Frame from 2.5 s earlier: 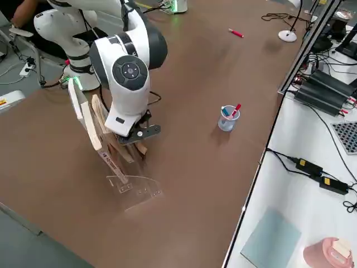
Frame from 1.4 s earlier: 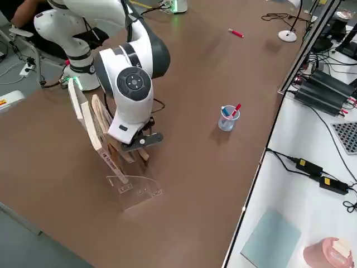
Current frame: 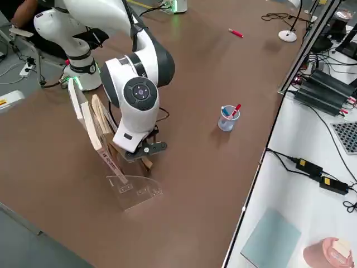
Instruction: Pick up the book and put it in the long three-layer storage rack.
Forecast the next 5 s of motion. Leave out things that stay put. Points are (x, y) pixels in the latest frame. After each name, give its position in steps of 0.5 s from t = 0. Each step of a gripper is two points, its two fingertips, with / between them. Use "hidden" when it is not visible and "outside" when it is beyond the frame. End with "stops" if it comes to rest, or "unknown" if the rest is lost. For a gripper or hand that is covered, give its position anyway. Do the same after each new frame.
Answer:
robot's right gripper: (137, 141)/(141, 140) (138, 143)/(142, 142) (136, 144)/(144, 142) (131, 146)/(143, 142) (127, 146)/(149, 140) (130, 139)/(154, 132) (136, 130)/(159, 123) (146, 124)/(167, 114) (164, 120)/(180, 106) (179, 118)/(190, 102) (189, 113)/(199, 97)

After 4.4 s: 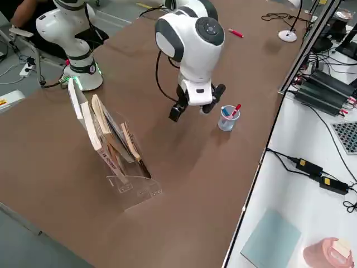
robot's right gripper: (176, 119)/(188, 103) (188, 114)/(197, 98) (195, 108)/(204, 93) (204, 97)/(213, 83) (204, 88)/(213, 75) (204, 72)/(212, 60) (198, 56)/(208, 45) (192, 48)/(204, 38) (187, 49)/(199, 38) (185, 44)/(197, 33) (185, 43)/(196, 32)

